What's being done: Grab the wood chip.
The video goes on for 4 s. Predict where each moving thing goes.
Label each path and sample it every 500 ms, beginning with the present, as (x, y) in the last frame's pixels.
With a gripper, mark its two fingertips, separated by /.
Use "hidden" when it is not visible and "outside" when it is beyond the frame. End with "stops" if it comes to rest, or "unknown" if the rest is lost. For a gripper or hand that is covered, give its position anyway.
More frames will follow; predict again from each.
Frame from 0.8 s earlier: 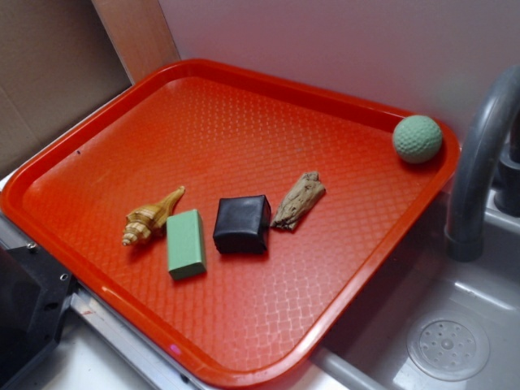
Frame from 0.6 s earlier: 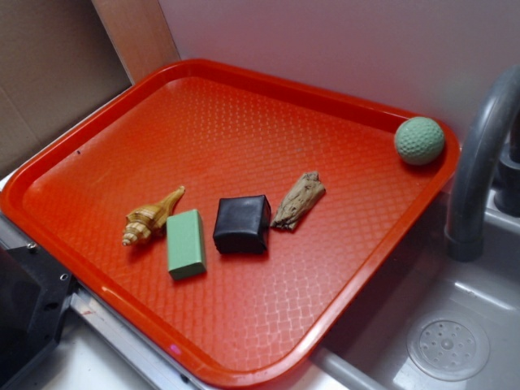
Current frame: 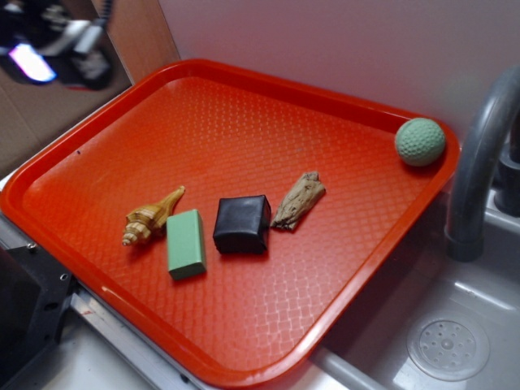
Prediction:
wood chip: (299, 201) (299, 201) (299, 201) (299, 201) (299, 201) (299, 201) (299, 201) (285, 205) (210, 112)
black box: (242, 224) (242, 224) (242, 224) (242, 224) (242, 226) (241, 227) (241, 227) (231, 230) (214, 231)
green block: (186, 244) (186, 244) (186, 244) (186, 244) (186, 244) (186, 244) (186, 244) (183, 244) (171, 249)
robot's right gripper: (67, 72)/(108, 74) (197, 132)/(248, 140) (247, 164)/(299, 177) (245, 152)/(295, 161) (255, 169)/(306, 179) (286, 201)/(336, 214) (306, 199)/(338, 208) (300, 199)/(328, 206) (226, 105)/(247, 109)

